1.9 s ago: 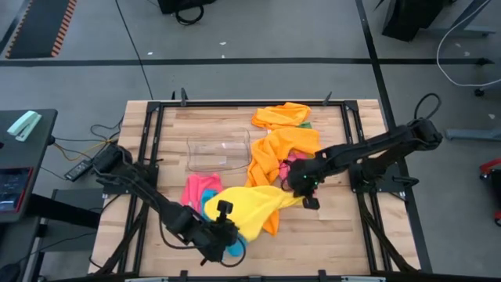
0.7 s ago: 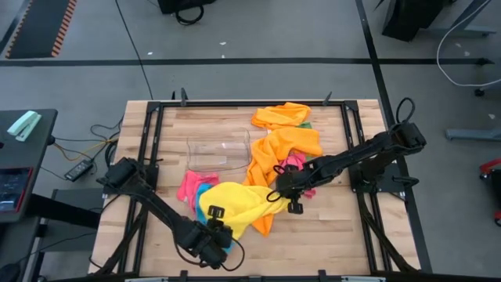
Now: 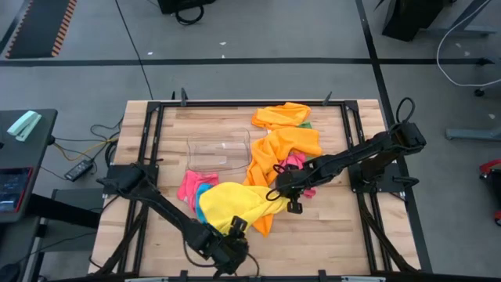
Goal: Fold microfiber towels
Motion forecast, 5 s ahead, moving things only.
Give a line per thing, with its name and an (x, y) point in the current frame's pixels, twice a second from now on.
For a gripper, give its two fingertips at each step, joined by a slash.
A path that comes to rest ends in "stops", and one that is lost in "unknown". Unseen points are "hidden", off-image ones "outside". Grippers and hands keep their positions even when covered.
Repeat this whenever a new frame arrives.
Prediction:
yellow microfiber towel: (237, 206) (237, 206) (237, 206) (237, 206) (238, 208) (241, 210) (243, 211) (244, 213) (246, 214) stops
robot's left gripper: (246, 241)/(242, 250) (243, 241)/(237, 249) (241, 238)/(236, 244) (243, 239)/(238, 243) (245, 244)/(244, 245) (244, 243)/(244, 244) (236, 250)/(235, 250) (226, 252)/(226, 253) (223, 243)/(223, 244) (222, 232)/(222, 233) (215, 221)/(216, 223)
robot's right gripper: (281, 196)/(281, 195) (280, 193)/(280, 193) (280, 194)/(280, 193) (279, 194)/(279, 193) (279, 194)/(279, 193) (286, 197)/(286, 197) (301, 221)/(300, 221) (296, 231)/(296, 230) (289, 212)/(288, 210) (299, 214)/(297, 209) (300, 212)/(298, 208)

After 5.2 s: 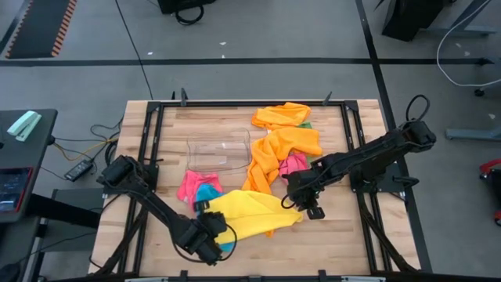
robot's left gripper: (215, 219)/(217, 224) (220, 215)/(222, 223) (221, 218)/(221, 219) (208, 224)/(208, 225) (199, 225)/(199, 227) (199, 225)/(199, 227) stops
robot's right gripper: (299, 212)/(298, 207) (298, 211)/(296, 206) (301, 210)/(300, 205) (295, 218)/(294, 211) (286, 216)/(284, 206) (285, 212)/(284, 204) (283, 217)/(280, 209) (283, 220)/(280, 212) (278, 213)/(277, 210) (280, 214)/(280, 213) (282, 214)/(282, 214)

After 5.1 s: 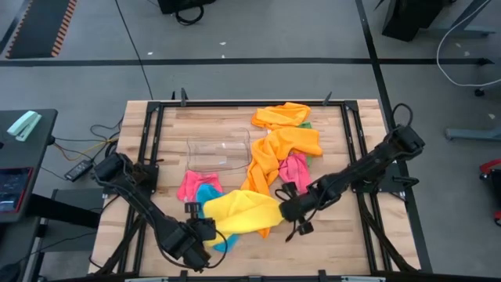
yellow microfiber towel: (241, 214) (244, 215) (250, 219) (256, 222) (265, 230) (273, 230) (265, 200) (258, 175) (253, 172) (262, 203) (269, 215)
robot's left gripper: (203, 226)/(203, 228) (207, 238)/(207, 240) (208, 223)/(208, 224) (207, 228)/(206, 228) (210, 238)/(210, 239) (221, 226)/(221, 226) (217, 215)/(217, 215) (210, 172)/(210, 173) (229, 216)/(229, 216) (235, 254)/(235, 255) (240, 269)/(240, 270)
robot's right gripper: (285, 215)/(285, 214) (301, 214)/(301, 214) (300, 194)/(300, 194) (311, 207)/(311, 206) (330, 226)/(330, 226) (331, 220)/(331, 220) (315, 200)/(315, 199) (307, 120)/(307, 120) (311, 162)/(311, 161) (323, 204)/(323, 203) (330, 220)/(329, 219)

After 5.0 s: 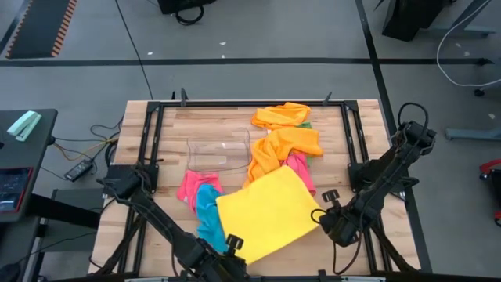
robot's left gripper: (240, 269)/(240, 270) (241, 269)/(241, 270) (247, 262)/(246, 263) (264, 243)/(263, 244) (280, 220)/(280, 221) (282, 218)/(282, 219) (285, 215)/(285, 216) (285, 214)/(285, 215) (284, 215)/(283, 219) (249, 212)/(248, 219) (251, 205)/(249, 212)
robot's right gripper: (330, 220)/(329, 219) (332, 223)/(331, 220) (322, 226)/(319, 218) (294, 229)/(292, 222) (289, 225)/(288, 217) (284, 222)/(283, 214) (283, 220)/(282, 212) (282, 221)/(281, 216) (284, 218)/(284, 218) (287, 223)/(287, 223) (287, 224)/(287, 223)

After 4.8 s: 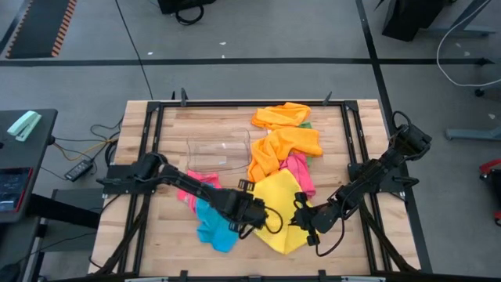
yellow microfiber towel: (276, 211) (276, 211) (276, 211) (276, 211) (276, 211) (276, 211) (276, 211) (278, 212) (280, 211) (286, 211) (288, 211)
robot's left gripper: (249, 201)/(247, 207) (252, 212)/(250, 217) (253, 220)/(251, 224) (245, 215)/(244, 218) (235, 207)/(234, 210) (227, 205)/(226, 206) (224, 203)/(224, 203) (226, 204)/(226, 205) (234, 199)/(233, 199) (266, 176)/(266, 176) (274, 171)/(273, 171)
robot's right gripper: (287, 224)/(287, 223) (287, 224)/(287, 223) (287, 224)/(287, 224) (288, 224)/(288, 223) (288, 224)/(288, 223) (288, 224)/(288, 224) (288, 224)/(288, 224) (288, 227)/(288, 227) (293, 231)/(293, 231) (308, 237)/(308, 237) (316, 229)/(316, 229)

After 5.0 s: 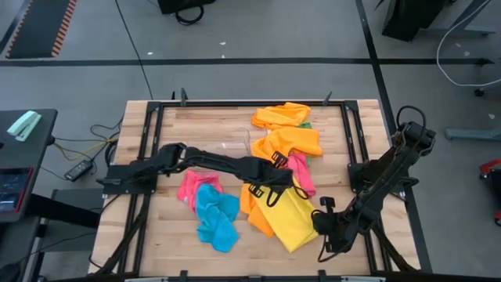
yellow microfiber towel: (288, 211) (289, 210) (289, 210) (290, 209) (290, 209) (290, 209) (290, 211) (284, 210) (279, 207) (278, 202) (278, 200)
robot's left gripper: (274, 171)/(273, 171) (283, 168)/(282, 168) (287, 166)/(283, 172) (282, 186)/(277, 193) (278, 191)/(274, 197) (278, 191)/(275, 197) (275, 208)/(272, 213) (269, 226)/(266, 234) (275, 224)/(271, 233) (266, 222)/(263, 230) (266, 220)/(264, 226)
robot's right gripper: (316, 229)/(316, 229) (321, 226)/(321, 225) (329, 238)/(328, 230) (320, 234)/(318, 225) (327, 230)/(322, 219) (325, 226)/(323, 222) (323, 231)/(322, 230) (307, 225)/(306, 223) (298, 208)/(298, 206) (297, 197)/(297, 195) (296, 192)/(296, 190)

